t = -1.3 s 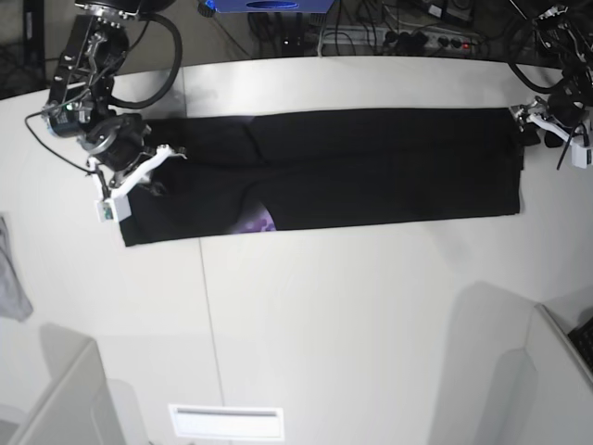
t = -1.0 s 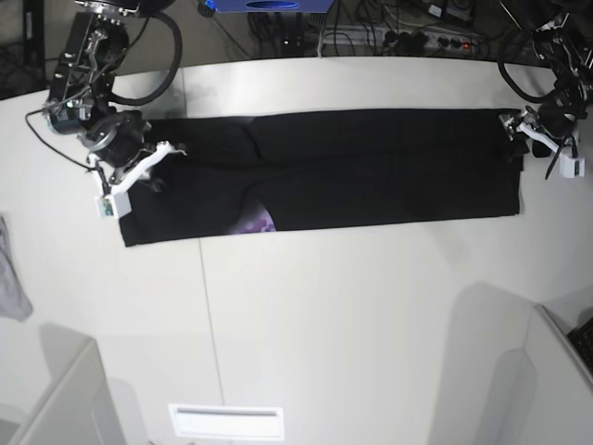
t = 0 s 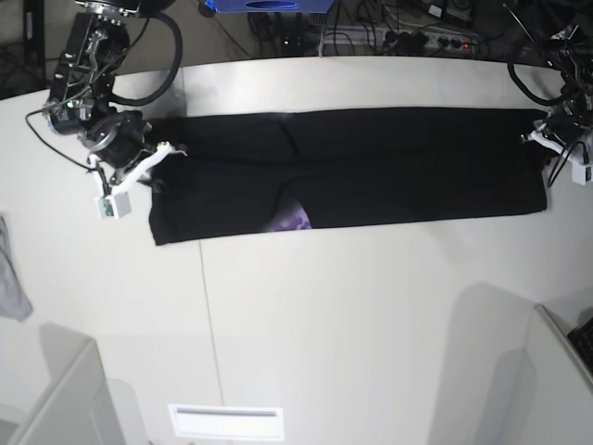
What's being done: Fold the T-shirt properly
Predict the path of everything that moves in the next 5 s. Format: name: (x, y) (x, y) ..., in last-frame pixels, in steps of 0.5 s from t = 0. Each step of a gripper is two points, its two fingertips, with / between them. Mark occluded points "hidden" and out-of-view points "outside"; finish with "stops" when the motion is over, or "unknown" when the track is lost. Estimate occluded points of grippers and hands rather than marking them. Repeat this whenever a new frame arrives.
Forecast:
black T-shirt with sun print: (347, 172) (341, 172) (335, 172) (330, 172) stops
robot's left gripper: (533, 168)/(531, 168) (539, 175)/(536, 175) (450, 169)/(447, 168) (404, 167)/(401, 166) (398, 170)/(395, 169) (398, 168)/(395, 167) (398, 173)/(395, 172) (397, 177)/(394, 176) (396, 175)/(393, 174) (401, 176)/(388, 171) (369, 171)/(342, 156)

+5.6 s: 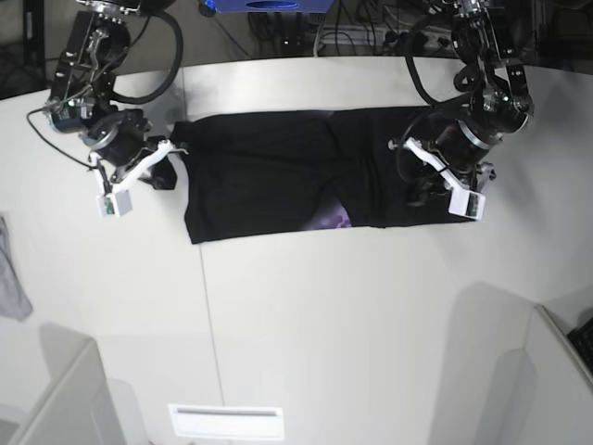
black T-shirt with sun print: (330, 172) (330, 172) (330, 172) (330, 172) (330, 172) (330, 172) (331, 172) (324, 176) (327, 180) (342, 181) (348, 194)
robot's left gripper: (405, 205)/(405, 205) (366, 232)/(366, 232) (392, 243)/(392, 243) (539, 141)/(539, 141) (545, 121)/(545, 121) (537, 130)/(537, 131) (488, 154)/(487, 154) (468, 160)/(468, 160) (425, 165)/(425, 165) (420, 169)/(420, 169) (413, 194)/(413, 194)
robot's right gripper: (169, 194)/(169, 194) (169, 196)/(169, 196) (177, 202)/(177, 202) (200, 204)/(181, 197) (192, 195)/(170, 188) (226, 190)/(203, 188) (223, 188)/(215, 187) (215, 192)/(213, 192) (225, 211)/(222, 211) (295, 212)/(292, 213) (330, 226)/(327, 227)

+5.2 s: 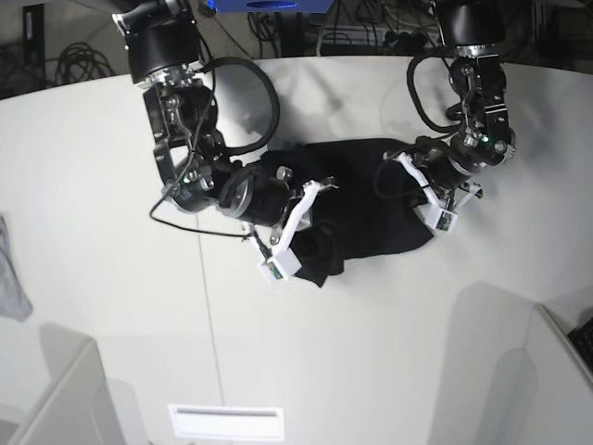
black T-shirt with sun print: (347, 202) (352, 203) (357, 203) (360, 203) (362, 202) (363, 202) (365, 201) (365, 201) (366, 201) (369, 202) (374, 203)
robot's left gripper: (400, 205)/(399, 205) (401, 206)/(401, 206) (404, 198)/(403, 198) (419, 192)/(419, 192) (468, 168)/(468, 168) (507, 138)/(507, 138) (534, 131)/(533, 131) (534, 131)/(534, 131) (544, 129)/(544, 129) (542, 126)/(542, 126) (547, 131)/(546, 131)
robot's right gripper: (342, 235)/(339, 236) (360, 244)/(357, 244) (391, 230)/(388, 231) (412, 225)/(409, 226) (404, 225)/(401, 226) (400, 235)/(397, 236) (409, 227)/(388, 232) (415, 227)/(415, 227) (353, 242)/(353, 242) (424, 264)/(424, 264) (384, 222)/(384, 222)

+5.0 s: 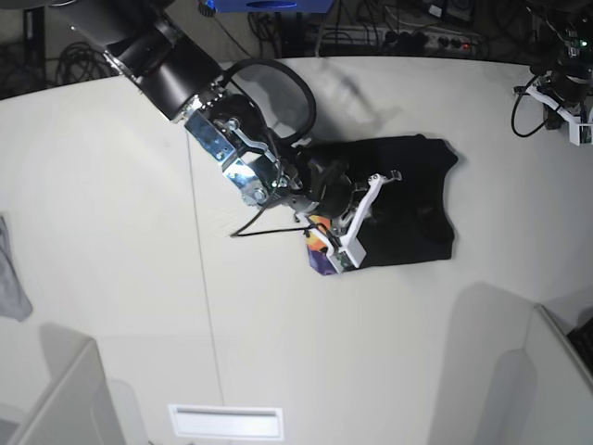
black T-shirt with sun print: (374, 203) (374, 203) (374, 203) (374, 203) (370, 203) (357, 193) (333, 172) (319, 165) (311, 166) (304, 167) (301, 173)
robot's left gripper: (547, 131)/(546, 131) (538, 162)/(523, 162) (479, 193)/(442, 195) (430, 206)/(396, 208) (398, 209)/(383, 210) (386, 205)/(379, 202) (354, 195)/(348, 187) (312, 185)/(310, 175) (306, 197)/(307, 186) (302, 192)/(303, 182) (301, 211)/(303, 186)
robot's right gripper: (384, 222)/(384, 222) (306, 245)/(306, 245) (273, 228)/(273, 228) (270, 223)/(270, 223) (258, 222)/(258, 222) (202, 220)/(202, 220) (161, 191)/(161, 191) (157, 173)/(157, 173) (157, 162)/(157, 162) (156, 162)/(156, 162) (156, 166)/(156, 166)

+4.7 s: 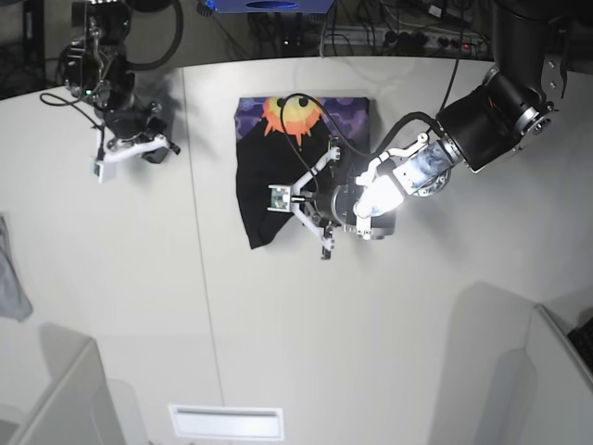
black T-shirt with sun print: (301, 167) (301, 177) (300, 186) stops
robot's left gripper: (302, 193)/(303, 183) (301, 233)/(304, 194) (299, 279)/(291, 236) (347, 188)/(347, 187) (350, 136)/(350, 136) (347, 148)/(347, 147) (441, 138)/(441, 138) (448, 92)/(448, 92) (442, 28)/(442, 28) outside outside
robot's right gripper: (156, 166)/(156, 166) (156, 166)/(156, 166) (156, 189)/(156, 189) (242, 184)/(242, 184) (262, 160)/(262, 160) (256, 155)/(256, 155) (245, 97)/(245, 97) (214, 41)/(214, 41) (205, 3)/(205, 3) outside outside

